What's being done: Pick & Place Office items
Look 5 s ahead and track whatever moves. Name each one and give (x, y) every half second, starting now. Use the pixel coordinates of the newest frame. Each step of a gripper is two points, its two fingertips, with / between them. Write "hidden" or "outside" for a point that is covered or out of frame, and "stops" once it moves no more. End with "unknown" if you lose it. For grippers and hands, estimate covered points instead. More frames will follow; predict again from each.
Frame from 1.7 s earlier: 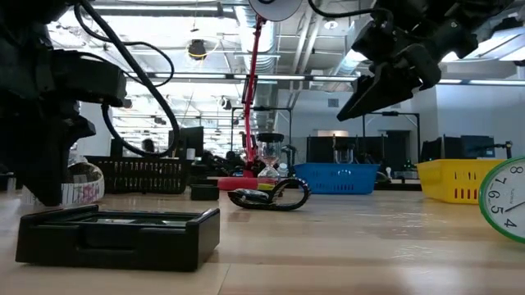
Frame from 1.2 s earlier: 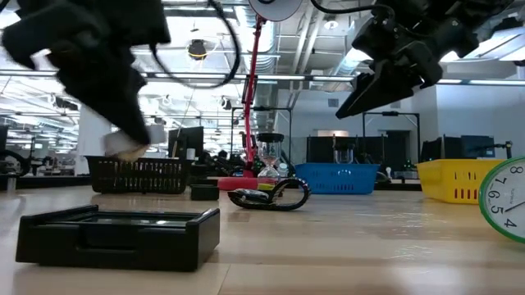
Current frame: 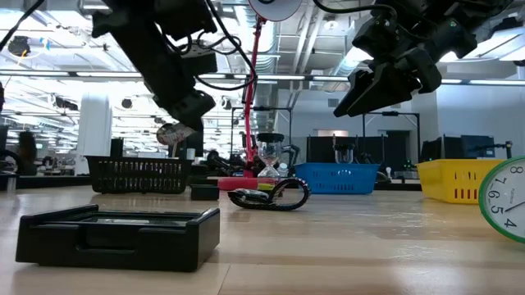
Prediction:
roll of tape: (176, 133) (172, 149) (167, 165) hidden hidden hidden hidden hidden hidden hidden hidden
robot's left gripper: (201, 129)/(201, 129) (187, 146)/(187, 146) (183, 151)/(184, 151) (173, 167)/(175, 168) (170, 159)/(177, 160) (175, 120)/(180, 118) (172, 129)/(176, 128) (183, 122)/(187, 120) (185, 121)/(189, 119) (214, 74)/(215, 70) (216, 25)/(214, 19)
robot's right gripper: (346, 114)/(334, 115) (346, 114)/(334, 116) (346, 115)/(334, 116) (347, 117)/(335, 118) (346, 116)/(334, 116) (346, 116)/(334, 116) (346, 115)/(334, 116) (345, 115)/(333, 116) (345, 113)/(332, 114) (322, 83)/(315, 87) (321, 82)/(315, 89)

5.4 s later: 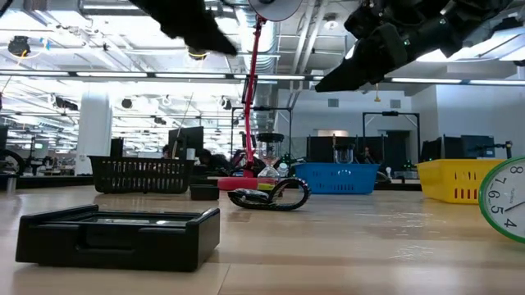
small black box: (204, 193) (204, 193) (202, 193) (193, 193) (192, 193) (191, 193) (195, 193) (201, 192) (202, 192) (233, 146) (255, 123)
robot's left gripper: (238, 55)/(236, 53) (225, 142)/(219, 142) (220, 182)/(196, 191) (212, 176)/(182, 184) (213, 174)/(177, 185) (213, 198)/(178, 206) (203, 202)/(180, 207) (200, 204)/(183, 209) (198, 205)/(184, 209) (238, 151)/(230, 152) (281, 106)/(282, 104)
robot's right gripper: (319, 84)/(315, 90) (318, 89)/(315, 94) (319, 90)/(316, 95) (323, 97)/(320, 103) (324, 98)/(321, 104) (323, 98)/(321, 103) (323, 98)/(321, 103) (323, 98)/(321, 103) (323, 98)/(321, 103) (339, 81)/(327, 94) (308, 81)/(299, 93)

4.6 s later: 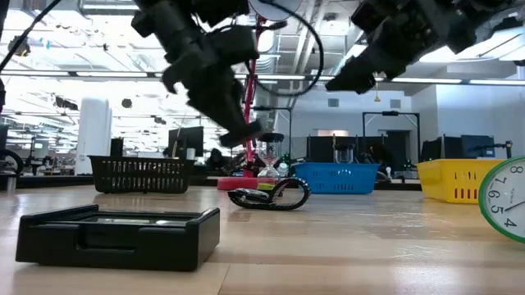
small black box: (240, 134) (259, 120) (271, 108) (275, 103) (279, 98) (279, 98) (280, 97) (281, 96) (283, 101) (309, 108) (398, 130)
robot's left gripper: (250, 138)/(245, 139) (280, 107)/(281, 105) (280, 103)/(282, 102) (283, 100)/(286, 99) (284, 100)/(286, 99) stops
robot's right gripper: (339, 72)/(325, 87) (302, 87)/(294, 98) (303, 108)/(297, 117) (294, 107)/(293, 115) (289, 91)/(286, 99) (288, 93)/(287, 98) (288, 91)/(286, 98) (287, 90)/(285, 95) (288, 92)/(286, 96) (310, 113)/(307, 116) (404, 116)/(399, 120)

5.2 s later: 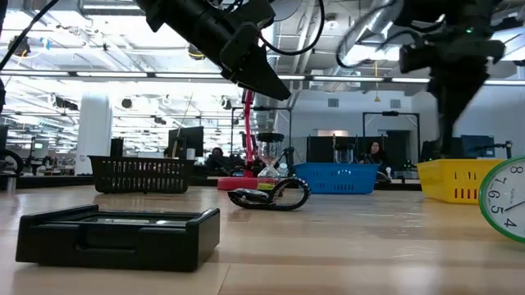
robot's left gripper: (286, 97)/(289, 96) (286, 97)/(289, 96) (286, 97)/(289, 96) (288, 95)/(291, 94) (288, 95)/(291, 94) (288, 94)/(291, 92) (282, 86)/(287, 85) (268, 38)/(272, 33) (267, 39)/(271, 34) (268, 39)/(271, 34) (263, 52)/(266, 49)
robot's right gripper: (447, 129)/(442, 131) (468, 143)/(467, 143) (483, 157)/(480, 156) (483, 136)/(479, 137) (473, 74)/(455, 83) (413, 86)/(402, 93) (350, 113)/(347, 116) (305, 113)/(306, 119) (262, 133)/(268, 137) (248, 138)/(253, 143) (250, 152)/(253, 154)

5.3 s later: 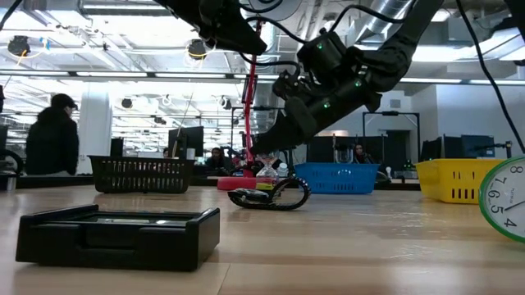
hourglass with yellow sand: (267, 164) (272, 160) (286, 150) (313, 120) (313, 145) (314, 158) (315, 166) stops
robot's right gripper: (250, 151)/(253, 153) (253, 152)/(256, 153) (271, 129)/(273, 132) (302, 103)/(305, 106) (300, 128)/(305, 129) (302, 152)/(308, 152) (302, 151)/(309, 150) (305, 143)/(311, 143) (308, 123)/(311, 124) (369, 114)/(361, 119) (392, 92)/(379, 94)

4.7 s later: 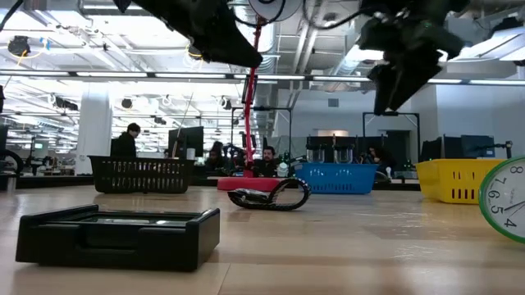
black wristwatch: (270, 195) (270, 195) (270, 195) (269, 195) (260, 181) (202, 134) (130, 147) (135, 170) hidden hidden hidden
robot's left gripper: (260, 64)/(262, 60) (291, 64)/(292, 53) (321, 153)/(323, 146) (304, 200)/(304, 209) (298, 191)/(298, 193) (224, 82)/(226, 82) (148, 139)/(151, 139) (140, 157)/(148, 157) (182, 117)/(189, 110) (196, 99)/(198, 90) (196, 122)/(198, 114)
robot's right gripper: (389, 111)/(376, 116) (387, 68)/(378, 73) (384, 75)/(376, 80) (380, 99)/(370, 102) (380, 104)/(370, 105) (380, 104)/(370, 105) (380, 103)/(369, 105) (378, 102)/(368, 104) (375, 100)/(365, 101) (372, 98)/(363, 100) (354, 82)/(350, 88)

